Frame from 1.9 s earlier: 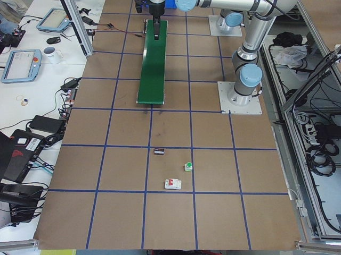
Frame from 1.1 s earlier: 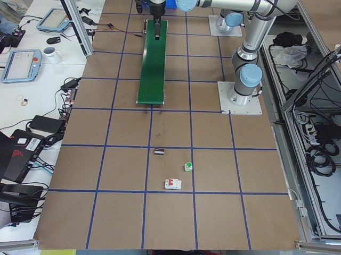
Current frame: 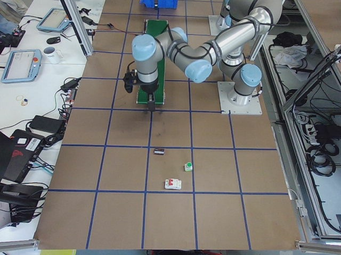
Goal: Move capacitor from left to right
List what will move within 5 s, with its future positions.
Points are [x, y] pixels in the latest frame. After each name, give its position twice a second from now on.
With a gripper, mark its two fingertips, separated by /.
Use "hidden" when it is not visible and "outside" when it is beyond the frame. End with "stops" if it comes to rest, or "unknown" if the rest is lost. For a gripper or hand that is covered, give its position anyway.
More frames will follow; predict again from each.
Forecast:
dark brown cylindrical capacitor: [159, 151] [159, 151] [159, 151] [159, 151] [159, 151] [159, 151] [157, 143] [151, 116] [147, 97] [148, 92] [149, 89]
robot's left gripper: [153, 112]/[152, 97] [147, 147]/[148, 132] [150, 153]/[151, 138] [154, 157]/[155, 142] [160, 158]/[160, 144] [160, 155]/[160, 148] [161, 152]/[161, 147] [155, 123]/[155, 118] [147, 95]/[147, 91] [148, 90]/[149, 85] [151, 91]/[151, 87]
robot's right gripper: [157, 12]/[157, 7] [154, 20]/[155, 15] [153, 25]/[155, 21] [152, 28]/[154, 23] [150, 29]/[153, 25] stops

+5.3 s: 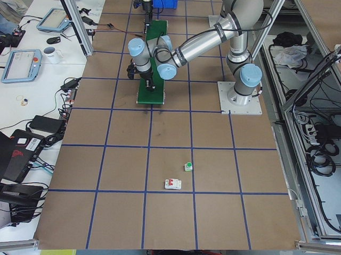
dark brown cylindrical capacitor: [150, 88] [151, 79] [152, 71] [152, 69] [153, 66] [153, 61] [153, 56] [154, 51] [154, 47] [155, 43] [155, 39]
robot's left gripper: [152, 91]/[152, 84] [155, 83]/[154, 72] [160, 56]/[160, 45] [168, 33]/[168, 23] [163, 33]/[164, 23] stops

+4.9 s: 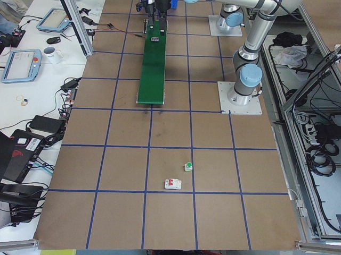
dark brown cylindrical capacitor: [155, 39] [155, 35] [155, 33] [155, 31] hidden hidden hidden hidden hidden hidden hidden
robot's right gripper: [153, 32]/[154, 28] [153, 32]/[154, 28] [156, 33]/[157, 29] [156, 34]/[157, 31] [156, 32]/[156, 31] [152, 18]/[153, 16] outside outside outside outside outside

